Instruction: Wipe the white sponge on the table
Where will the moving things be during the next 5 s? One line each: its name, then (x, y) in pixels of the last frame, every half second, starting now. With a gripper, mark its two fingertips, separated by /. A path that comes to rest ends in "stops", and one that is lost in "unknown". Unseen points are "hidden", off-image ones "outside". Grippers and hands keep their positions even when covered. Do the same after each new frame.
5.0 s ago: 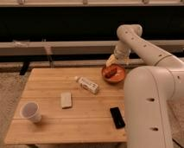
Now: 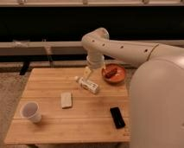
robot gripper: (86, 80)/(105, 71) (84, 81)/(102, 72) (82, 83)/(98, 73) (80, 85)/(95, 74) (78, 87)/(91, 75) (76, 88)/(88, 77) (74, 90)/(84, 78) (72, 92)/(80, 79) (70, 94)/(77, 80) (68, 95)/(73, 81) (66, 97)/(70, 83)

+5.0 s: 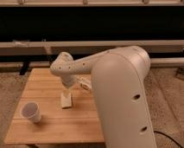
robot gripper: (66, 97)/(70, 83) (66, 97)/(70, 83) (66, 98)/(70, 84) (66, 98)/(70, 85) (67, 99)/(70, 85) (67, 99)/(69, 86) (67, 99)/(69, 87) (67, 100)/(69, 87) (67, 100)/(69, 88) stops

